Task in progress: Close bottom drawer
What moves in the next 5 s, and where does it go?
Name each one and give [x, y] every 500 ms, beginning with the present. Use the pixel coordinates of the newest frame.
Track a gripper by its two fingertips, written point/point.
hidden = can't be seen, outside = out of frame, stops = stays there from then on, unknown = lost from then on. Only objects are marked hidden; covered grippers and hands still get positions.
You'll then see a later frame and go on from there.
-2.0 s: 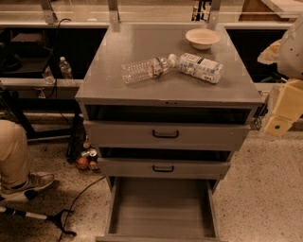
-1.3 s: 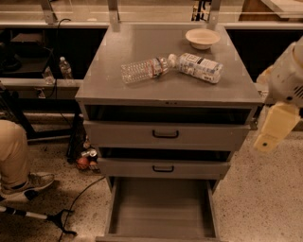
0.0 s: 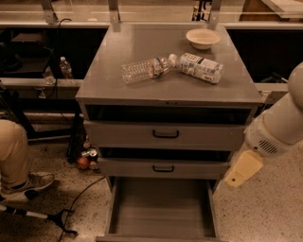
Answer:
robot gripper with yellow fingers: [230, 186]/[226, 181] [199, 211]/[196, 206] [190, 214]/[187, 210] [189, 224]/[186, 220] [187, 234]/[185, 230] [191, 238]/[188, 236] [195, 240]/[192, 240] stops

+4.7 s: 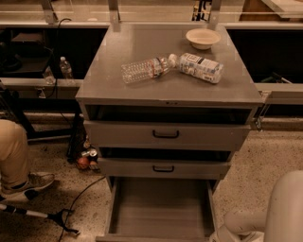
gray drawer with black handle: [161, 212] [161, 212] [162, 211] [162, 211] [162, 210] [162, 209] [161, 207] [162, 204] [162, 201] [162, 197] [162, 194]
robot gripper with yellow fingers: [197, 240]/[194, 240] [196, 240]/[193, 240] [193, 240]/[191, 240] [191, 240]/[189, 240] [189, 240]/[188, 240] [188, 240]/[187, 240] [187, 240]/[186, 240] [187, 240]/[187, 239] [186, 236]/[185, 233] [182, 230]/[182, 227] [180, 226]/[179, 223]

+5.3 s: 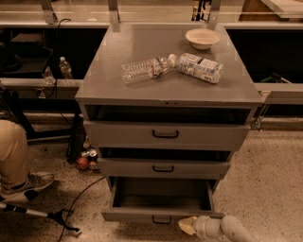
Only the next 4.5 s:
gray drawer with black handle: [162, 194] [162, 189] [162, 187] [162, 187] [162, 182] [162, 179] [162, 177] stops
robot gripper with yellow fingers: [179, 225]/[179, 222] [177, 218]/[177, 215] [176, 214]/[176, 211] [176, 212]/[176, 209] [178, 205]/[178, 202] [176, 200]/[176, 197] [174, 196]/[174, 193] [179, 196]/[179, 193] [188, 196]/[189, 193] [194, 197]/[196, 194]

